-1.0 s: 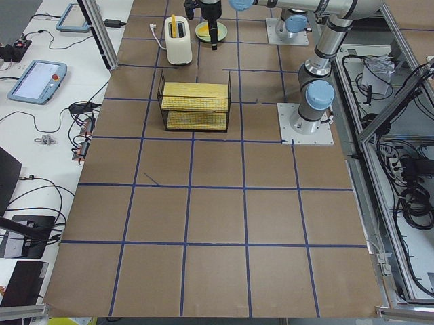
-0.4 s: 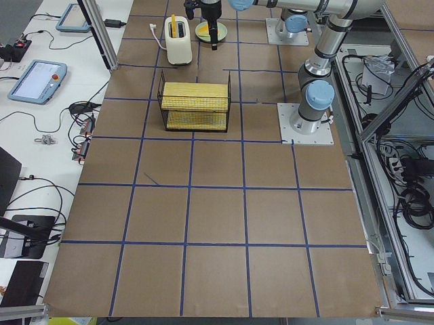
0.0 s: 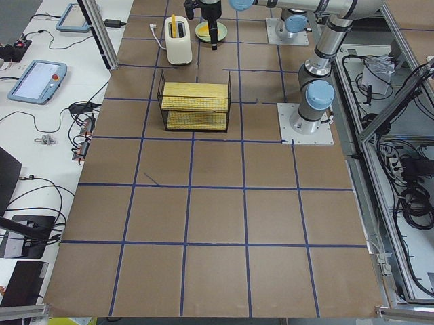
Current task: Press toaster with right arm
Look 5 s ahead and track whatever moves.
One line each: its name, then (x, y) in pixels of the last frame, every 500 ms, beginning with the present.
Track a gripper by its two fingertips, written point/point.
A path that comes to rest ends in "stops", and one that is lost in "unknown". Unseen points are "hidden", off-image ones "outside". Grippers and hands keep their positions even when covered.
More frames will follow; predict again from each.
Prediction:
left gripper: outside outside outside outside outside (174, 16)/(175, 16) (175, 18)/(176, 18) (175, 21)/(177, 21) stops

